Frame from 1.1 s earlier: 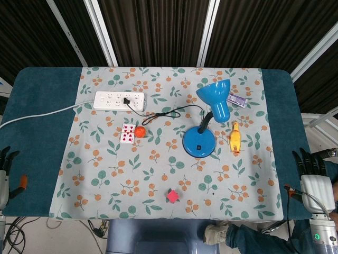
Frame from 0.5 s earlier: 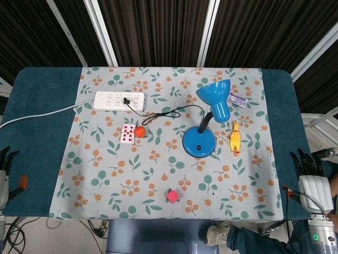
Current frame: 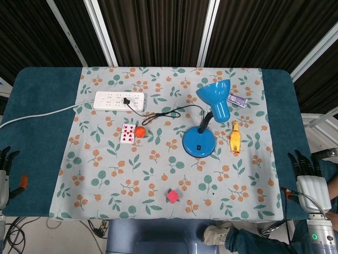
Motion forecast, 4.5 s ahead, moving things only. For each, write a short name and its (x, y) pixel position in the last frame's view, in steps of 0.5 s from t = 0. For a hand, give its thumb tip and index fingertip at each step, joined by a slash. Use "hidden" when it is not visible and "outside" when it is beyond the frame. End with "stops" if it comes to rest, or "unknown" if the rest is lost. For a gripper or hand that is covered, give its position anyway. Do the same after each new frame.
right robot hand: (281, 189)/(288, 153) (257, 179)/(257, 151) (225, 173)/(221, 148) (209, 171)/(205, 148) (204, 169)/(201, 147) (202, 169)/(199, 147) (201, 169)/(198, 147) (200, 169)/(198, 147) (204, 166)/(201, 145) (233, 161)/(232, 136)

